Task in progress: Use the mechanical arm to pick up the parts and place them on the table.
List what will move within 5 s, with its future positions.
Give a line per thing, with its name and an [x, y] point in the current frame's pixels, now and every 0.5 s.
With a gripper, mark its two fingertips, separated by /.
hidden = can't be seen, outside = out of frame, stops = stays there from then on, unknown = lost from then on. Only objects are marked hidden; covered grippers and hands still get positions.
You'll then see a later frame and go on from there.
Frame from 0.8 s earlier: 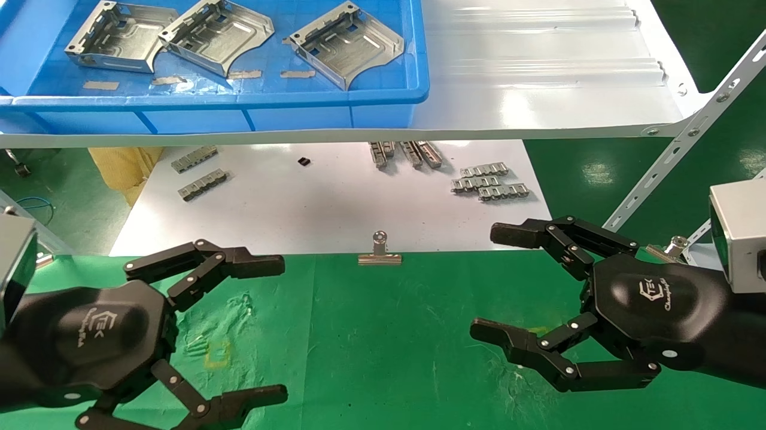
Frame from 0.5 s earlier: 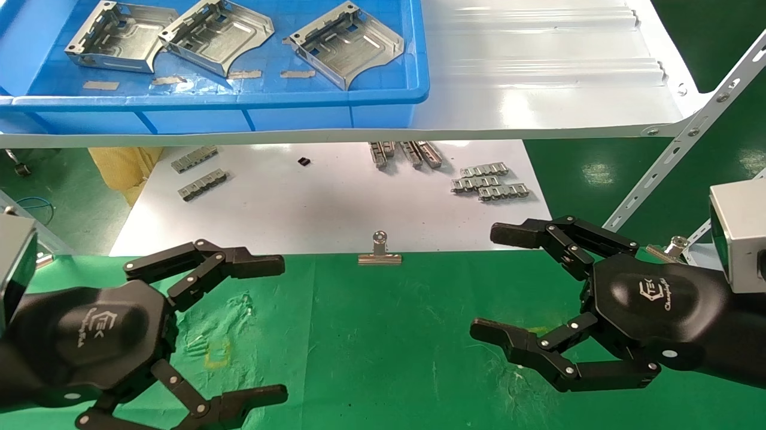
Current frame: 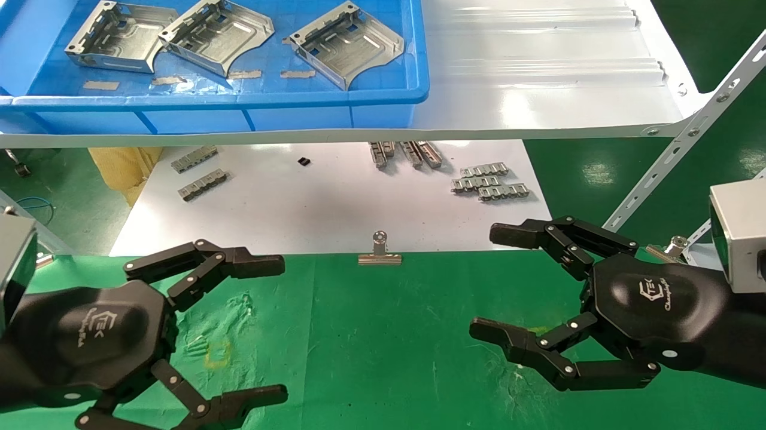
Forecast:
stamped metal bracket: [122, 37] [122, 37] [122, 37] [122, 37] [122, 37] [121, 37] [117, 37] [114, 23] [110, 9] [130, 1] [204, 29]
left gripper: [283, 265]/[286, 393] [264, 125]/[291, 214] [230, 0]/[251, 26] [168, 7]/[175, 19] [136, 14]/[139, 23] [118, 21]/[121, 30] [123, 32]/[126, 39] [114, 20]/[116, 24] [104, 7]/[106, 9] [120, 0]/[123, 0] [201, 2]/[205, 7]
right gripper: [491, 233]/[470, 327] [481, 239]/[463, 314] [468, 254]/[458, 289] [465, 263]/[461, 277] stops

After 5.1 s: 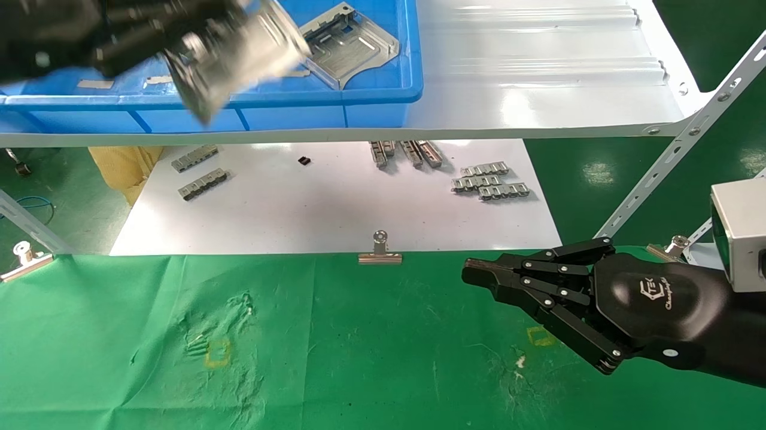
stamped metal bracket: [235, 54] [257, 297] [220, 354] [218, 367] [212, 366] [209, 369] [203, 377] [205, 372] stops
left gripper: [239, 5]/[244, 14] [276, 227]/[278, 245] [241, 301]/[241, 317] [236, 321]/[235, 335] [231, 326]/[230, 337] [229, 317]/[227, 342] [224, 299]/[221, 349] [219, 281]/[218, 346] [232, 274]/[234, 350] [249, 270]/[254, 356] [263, 267]/[273, 358]

